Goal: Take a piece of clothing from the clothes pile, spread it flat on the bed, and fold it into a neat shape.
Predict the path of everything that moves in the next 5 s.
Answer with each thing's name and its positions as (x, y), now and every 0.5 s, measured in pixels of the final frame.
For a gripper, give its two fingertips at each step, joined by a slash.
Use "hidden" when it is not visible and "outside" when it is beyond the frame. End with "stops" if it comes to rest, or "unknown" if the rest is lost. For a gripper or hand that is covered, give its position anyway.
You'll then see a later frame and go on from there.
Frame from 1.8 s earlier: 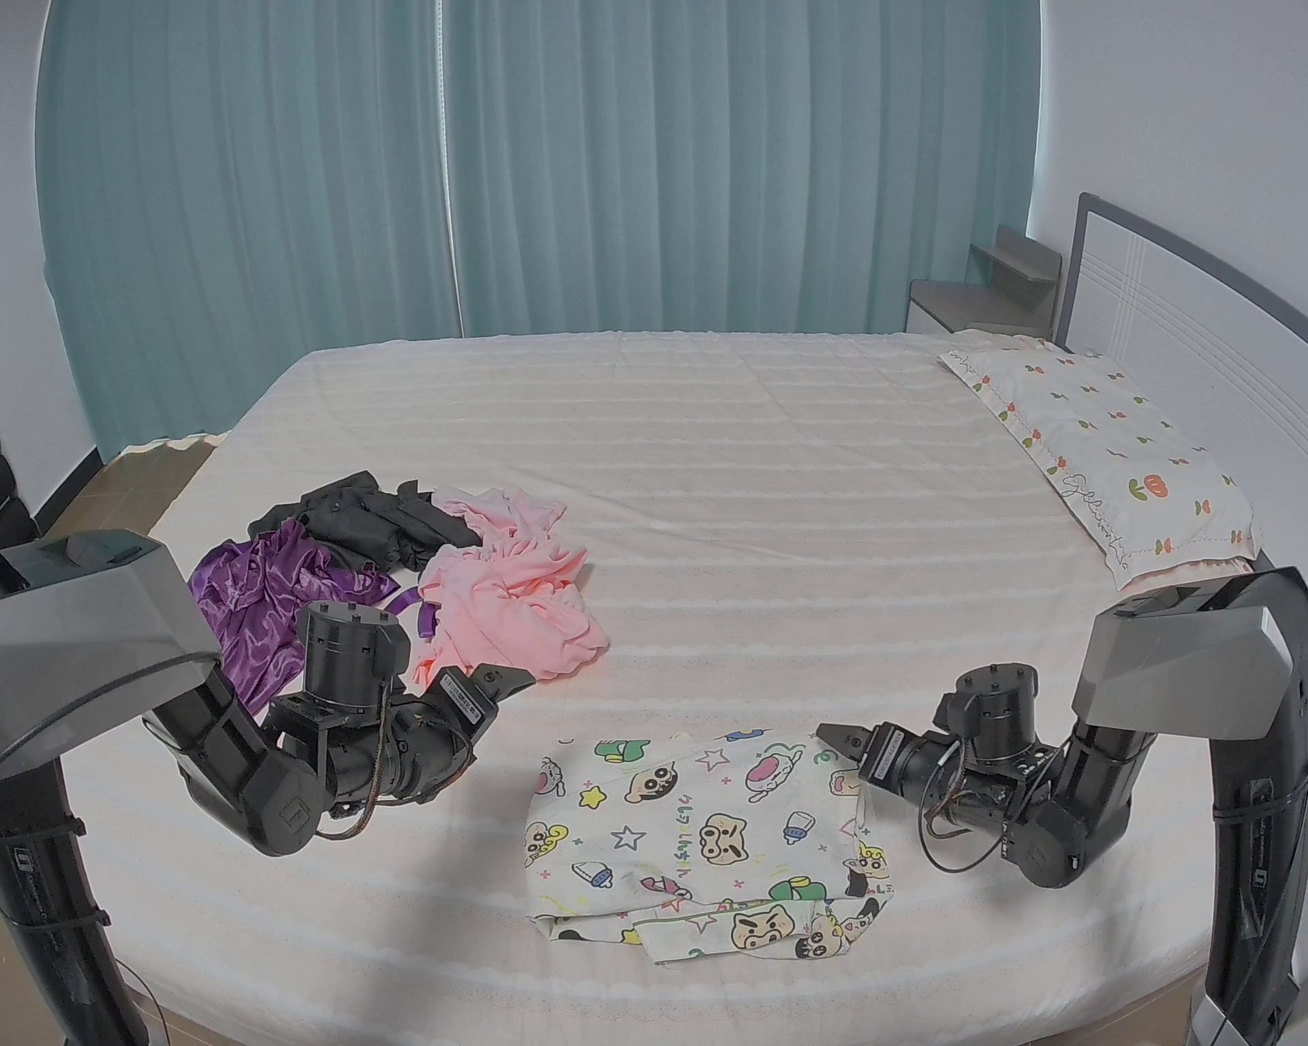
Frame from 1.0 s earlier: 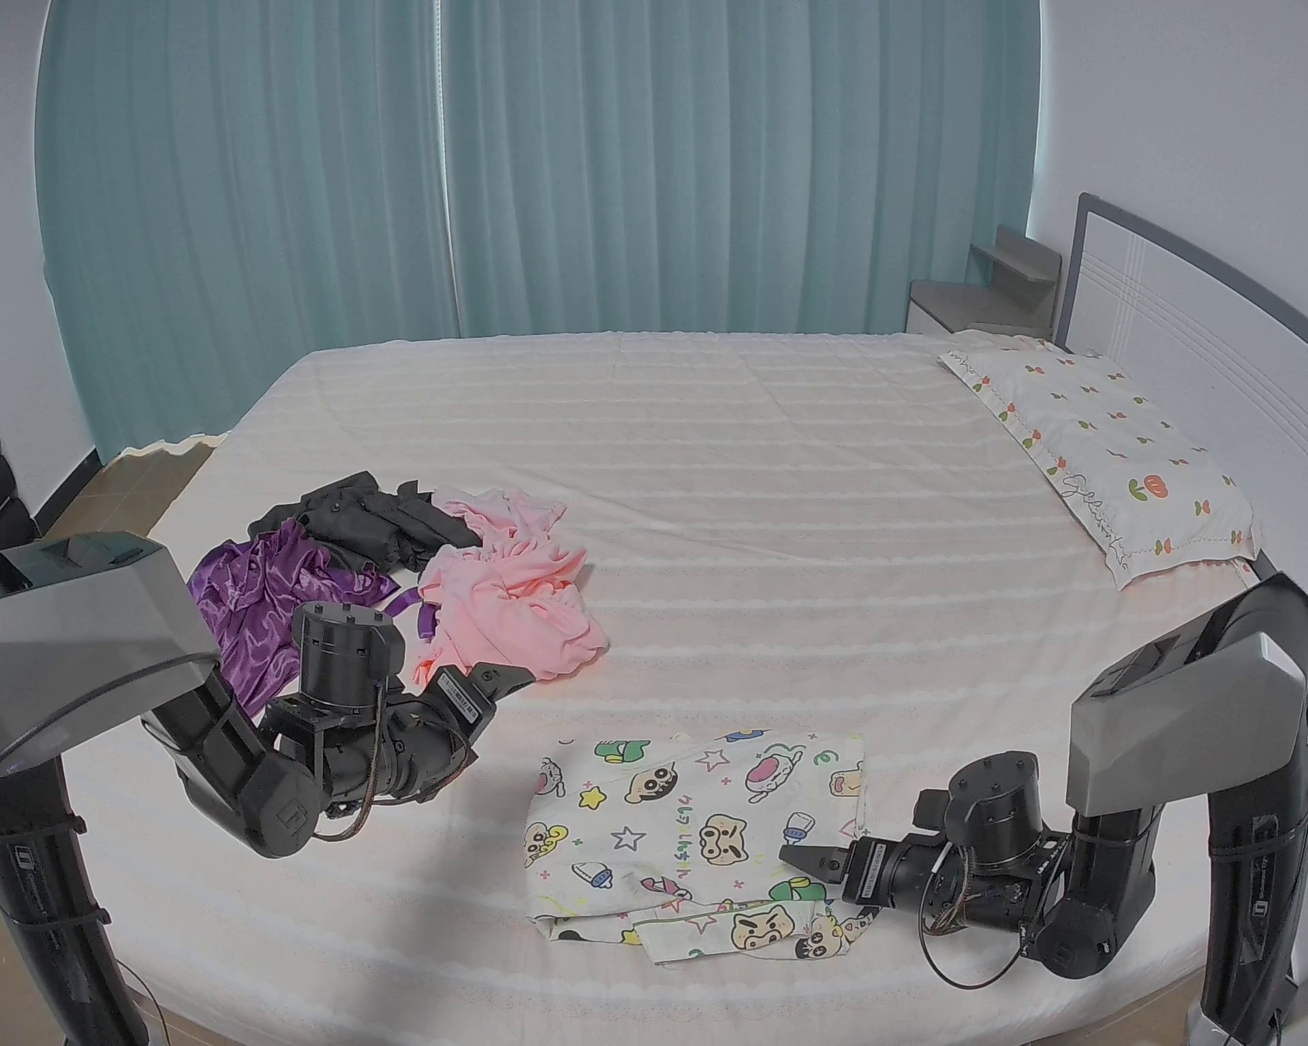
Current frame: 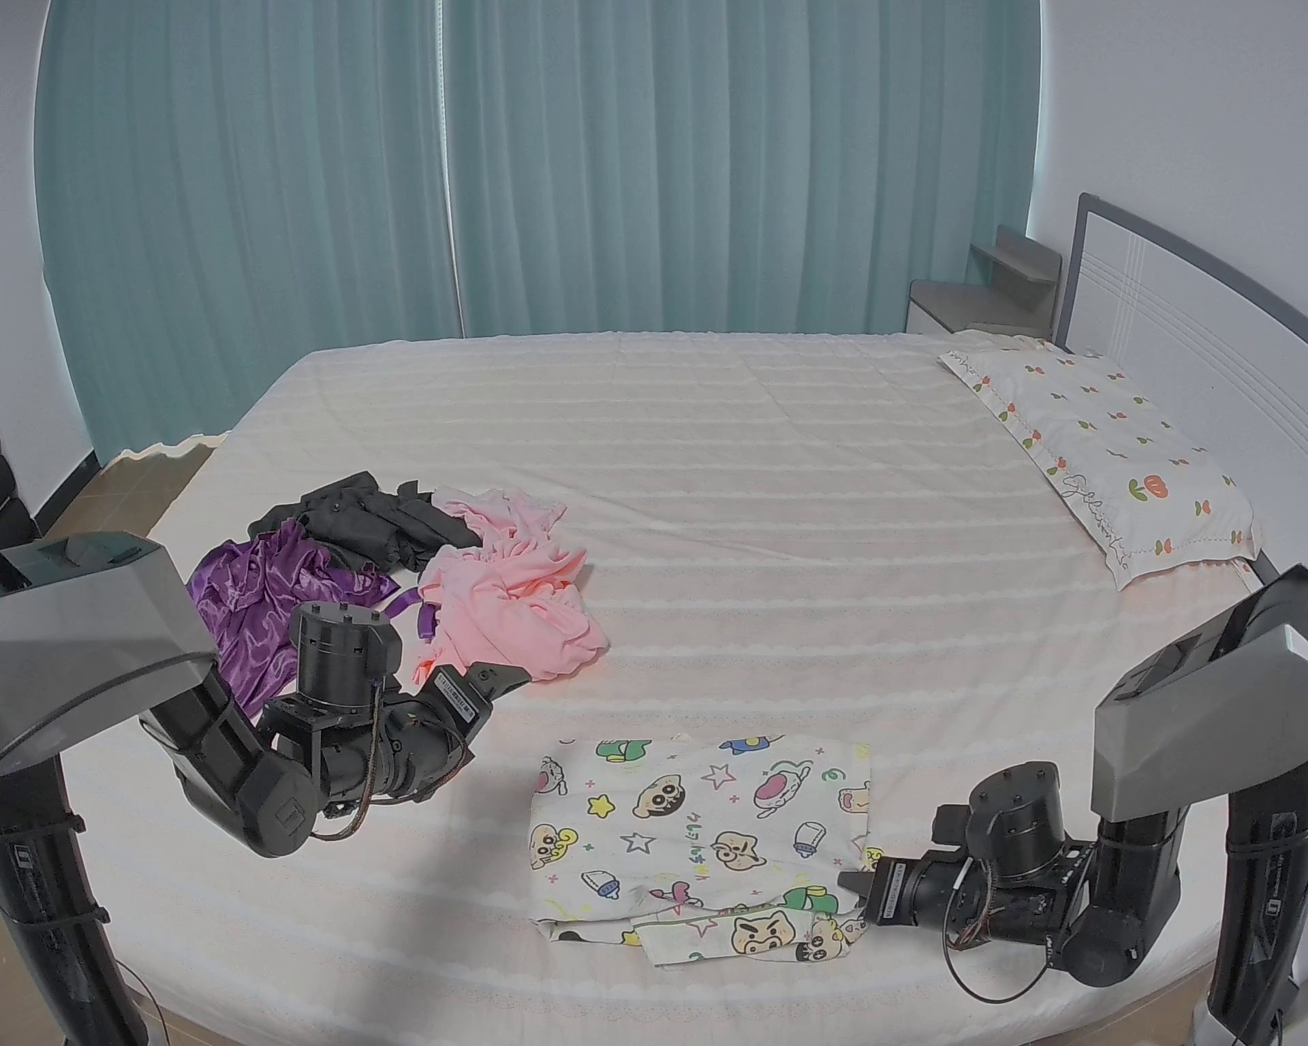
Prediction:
robot's left gripper: (470, 752)/(525, 680) (470, 752)/(525, 680) (471, 753)/(525, 681) (471, 754)/(526, 682) (468, 756)/(523, 684) (469, 752)/(523, 680) (470, 758)/(525, 686) (479, 776)/(540, 712) (506, 828)/(585, 800) (528, 826)/(612, 817) (593, 827)/(601, 826)
robot's right gripper: (848, 876)/(851, 877) (869, 901)/(873, 901) (832, 899)/(909, 898) (818, 773)/(892, 792) (815, 741)/(886, 765) (845, 755)/(851, 757) (869, 746)/(873, 748) (847, 749)/(913, 774) (849, 834)/(924, 843) (798, 859)/(876, 861) (829, 863)/(834, 863)

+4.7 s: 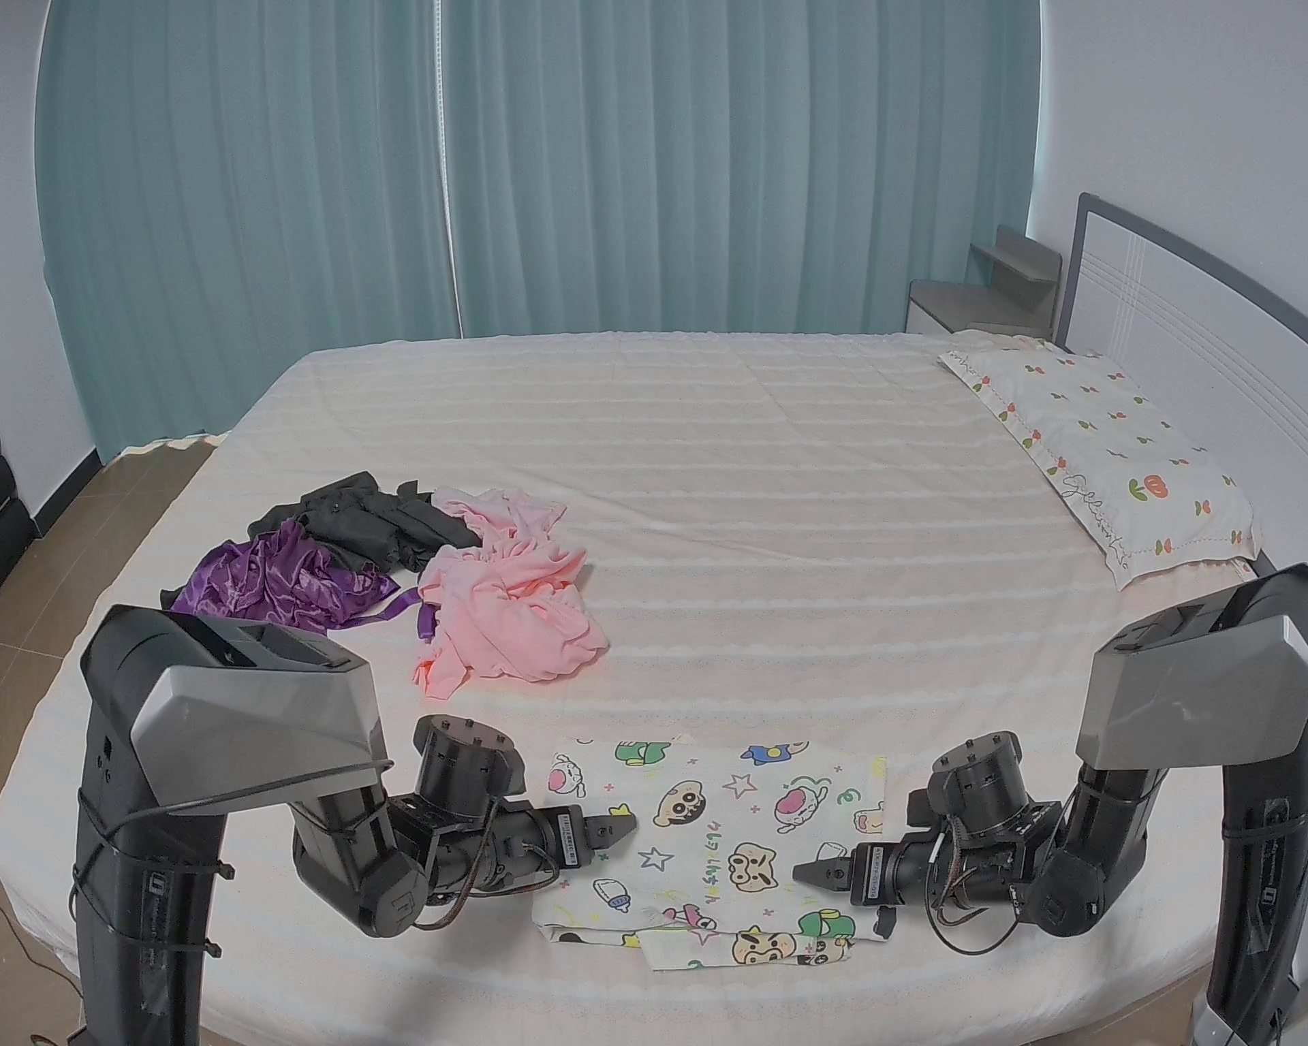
white cartoon-print garment: (715, 850) (713, 854) (713, 852) (708, 855) (705, 858) (695, 856) (693, 858) (693, 869) stops
robot's left gripper: (551, 827)/(630, 820) (592, 827)/(599, 827) (587, 819)/(594, 818) (572, 819)/(579, 818) (564, 824)/(571, 823) (555, 823)/(562, 821) (552, 826)/(559, 825) (507, 834)/(591, 822) (460, 854)/(540, 839) (442, 859)/(521, 844) (401, 811)/(478, 788)
robot's right gripper: (802, 868)/(867, 869) (830, 862)/(835, 862) (830, 861)/(835, 861) (830, 859)/(835, 859) (826, 855)/(831, 855) (819, 855)/(825, 856) (820, 855)/(825, 856) (796, 866)/(875, 866) (812, 904)/(854, 899) (847, 920)/(851, 919) (839, 873)/(924, 866)

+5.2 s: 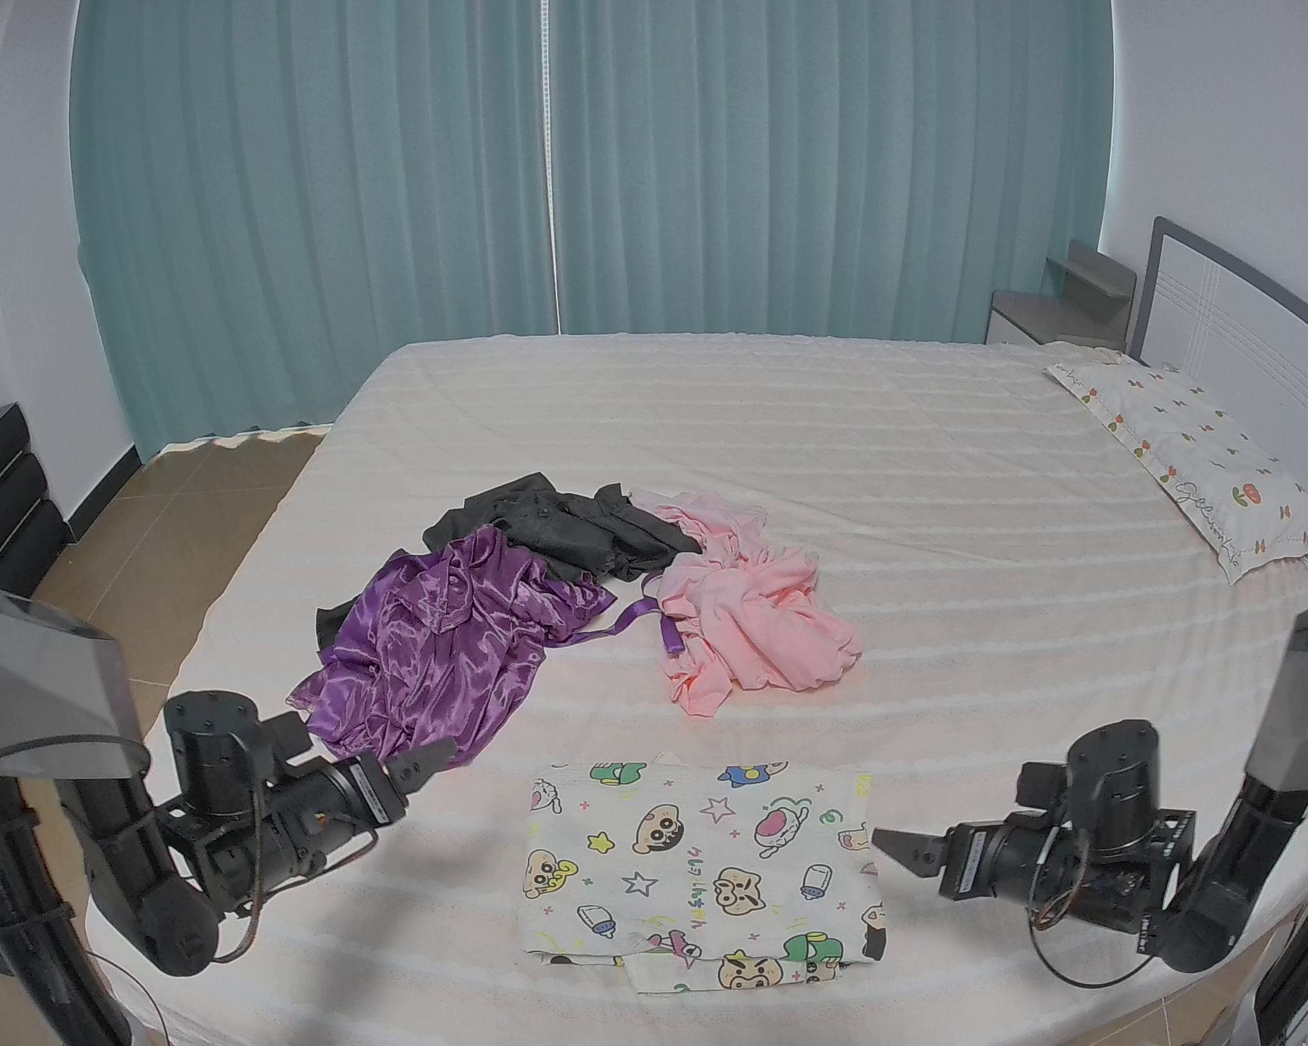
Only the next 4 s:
robot's left gripper: (363, 756)/(437, 727) (235, 700)/(312, 681) (100, 772)/(191, 796) (24, 796)/(117, 837) (13, 845)/(107, 881) (89, 872)/(187, 957) (70, 863)/(171, 938) (92, 874)/(197, 967) (68, 869)/(166, 932)
robot's right gripper: (890, 822)/(973, 821) (1065, 766)/(1138, 763) (1201, 822)/(1270, 801) (1230, 872)/outside (1242, 868)/outside (1224, 886)/(1295, 834) (1249, 863)/outside (1236, 875)/outside (1243, 866)/outside

